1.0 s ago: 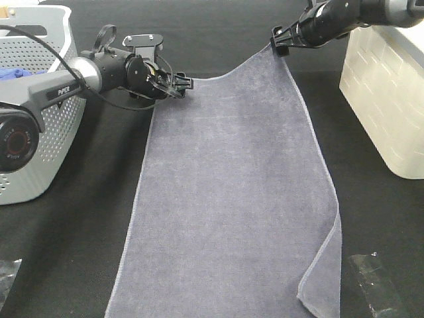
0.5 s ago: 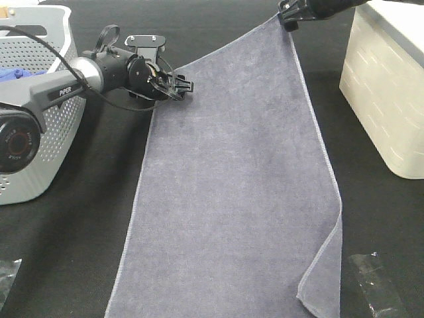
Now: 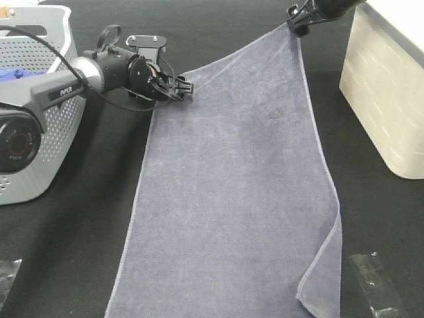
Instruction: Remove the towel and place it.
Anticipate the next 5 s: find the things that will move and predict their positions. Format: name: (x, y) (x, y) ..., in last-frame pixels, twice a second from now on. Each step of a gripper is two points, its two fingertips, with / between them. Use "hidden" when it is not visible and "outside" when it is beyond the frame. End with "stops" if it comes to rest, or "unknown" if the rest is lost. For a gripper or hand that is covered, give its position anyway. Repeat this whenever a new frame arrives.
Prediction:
grey towel: (238, 193) (237, 198) (236, 204) (235, 209) stops
left gripper: (164, 85)/(168, 85) (158, 84)/(172, 85) (153, 82)/(176, 85) (147, 75)/(181, 79) outside outside outside outside outside outside outside

